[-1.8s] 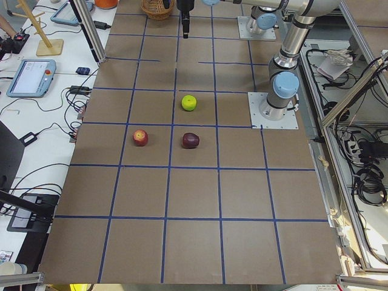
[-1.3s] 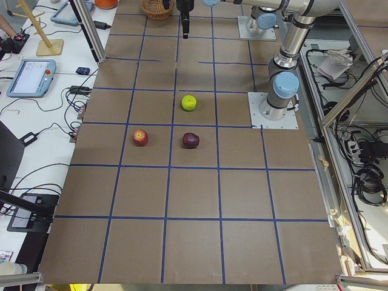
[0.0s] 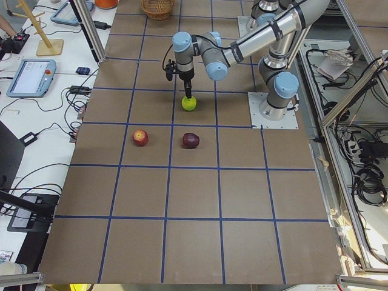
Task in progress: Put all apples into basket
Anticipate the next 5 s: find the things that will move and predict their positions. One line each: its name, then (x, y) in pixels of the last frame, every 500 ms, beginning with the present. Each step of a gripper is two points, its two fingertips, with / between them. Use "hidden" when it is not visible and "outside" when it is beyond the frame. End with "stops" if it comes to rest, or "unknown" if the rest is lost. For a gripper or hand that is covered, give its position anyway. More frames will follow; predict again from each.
green apple: (189, 103) (185, 93) (180, 82) (176, 72) (174, 57) stops
robot's left gripper: (190, 99)/(189, 86) (192, 107)/(191, 95) (189, 107)/(188, 97) (181, 82)/(178, 72) (179, 59)/(173, 50) (181, 59)/(175, 49) (178, 62)/(172, 51) (171, 86)/(171, 74) (175, 116)/(178, 102) (184, 139)/(188, 125) (188, 145)/(191, 131)
robot's right gripper: outside outside outside outside (188, 2)/outside (182, 3)/outside (177, 14)/(179, 6) (175, 32)/(177, 25) (177, 47)/(179, 40) (177, 56)/(179, 49) (177, 60)/(179, 53)

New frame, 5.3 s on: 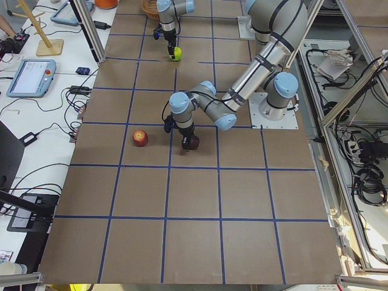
green apple: (175, 54) (171, 35) (168, 23) hidden hidden hidden hidden hidden hidden hidden hidden
dark red apple: (191, 142) (190, 138) (187, 123) (181, 91) (179, 75) (177, 58) hidden hidden (176, 56) stops
robot's left gripper: (189, 148)/(192, 134) (188, 142)/(190, 130) (181, 109)/(181, 98) (183, 74)/(179, 66) (184, 62)/(178, 54) (181, 61)/(173, 51) (166, 70)/(161, 58) (145, 108)/(147, 94) (134, 136)/(138, 122) (139, 146)/(142, 131) (143, 141)/(145, 129)
robot's right gripper: (175, 60)/(177, 52) (167, 33)/(170, 26) outside outside outside outside outside (169, 26)/(169, 18) (177, 47)/(175, 40) (181, 58)/(178, 51) (180, 61)/(177, 54)

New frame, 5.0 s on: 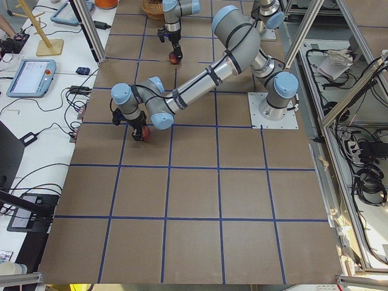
red-yellow apple: (142, 133) (158, 102) (173, 71) (177, 62) (177, 60) stops
robot's left gripper: (143, 141)/(146, 129) (156, 110)/(157, 99) (175, 80)/(173, 71) (184, 62)/(181, 55) (179, 58)/(175, 48) (177, 53)/(173, 42) (189, 46)/(186, 34) (193, 44)/(189, 32) (190, 44)/(186, 32) stops
robot's right gripper: (180, 61)/(177, 54) (176, 51)/(174, 45) (166, 13)/(167, 6) outside (162, 1)/outside (162, 1)/outside outside (166, 22)/(167, 14) (175, 43)/(178, 36) (178, 55)/(181, 47) (178, 58)/(182, 51)

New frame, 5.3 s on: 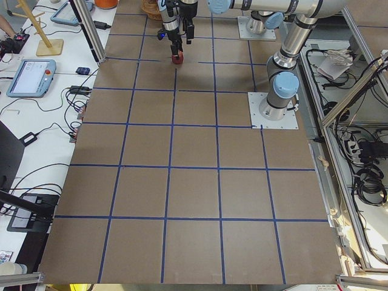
red-yellow apple: (177, 58) (175, 56) (169, 35) (162, 12) (159, 4) stops
robot's right gripper: (179, 60)/(182, 53) (178, 61)/(181, 55) (168, 42)/(171, 36) (162, 13)/(164, 7) (161, 0)/outside (160, 4)/outside (161, 8)/(162, 1) (162, 2)/outside outside outside outside

